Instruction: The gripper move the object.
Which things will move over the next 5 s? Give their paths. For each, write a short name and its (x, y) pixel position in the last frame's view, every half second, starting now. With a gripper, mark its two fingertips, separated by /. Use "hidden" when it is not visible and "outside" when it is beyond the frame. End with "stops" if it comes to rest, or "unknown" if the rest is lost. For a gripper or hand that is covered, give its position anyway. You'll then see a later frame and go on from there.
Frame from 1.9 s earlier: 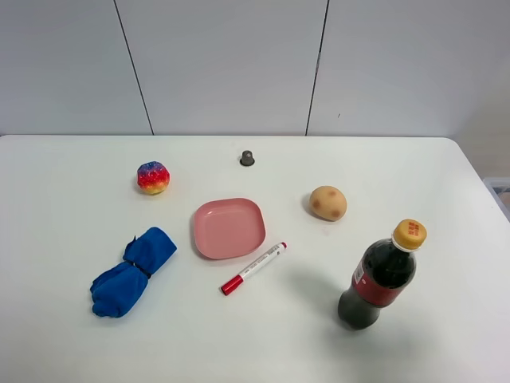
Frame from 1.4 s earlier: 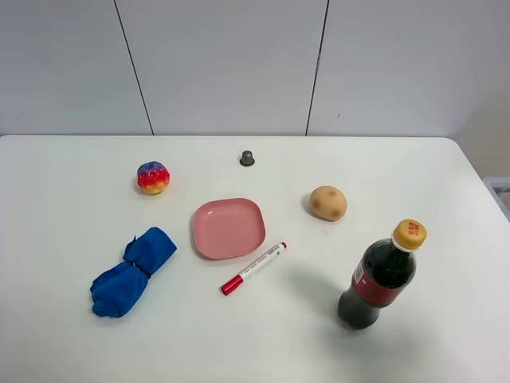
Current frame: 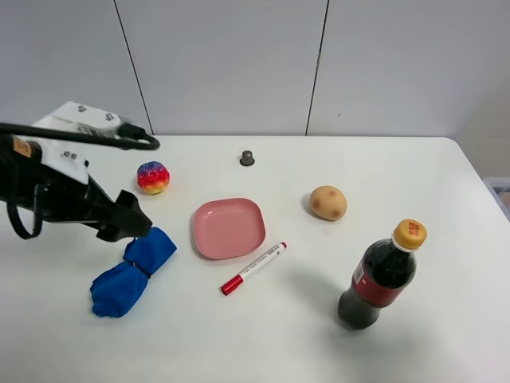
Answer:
rolled blue towel: (132, 272) (132, 272) (132, 272) (132, 272) (133, 273) (137, 271) (161, 197) (217, 136) (259, 128) (272, 147) (280, 164)
black robot gripper: (145, 232)/(114, 224) (151, 255)/(113, 242) (156, 278)/(113, 260) (162, 283)/(117, 263) (162, 289)/(121, 268) (160, 277)/(134, 264) (180, 203)/(155, 190) (232, 143)/(209, 130) (274, 136)/(253, 124) (287, 155)/(267, 143) (294, 171)/(274, 159)

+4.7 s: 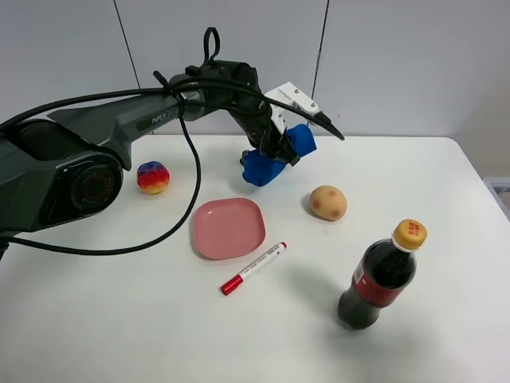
rolled blue towel: (278, 156) (282, 171) (284, 175) stops
black robot gripper: (292, 164)/(273, 152) (296, 178)/(275, 166) (302, 165)/(272, 149) (295, 135)/(255, 113) (227, 75)/(179, 48) (139, 65)/(84, 41) outside outside outside outside outside

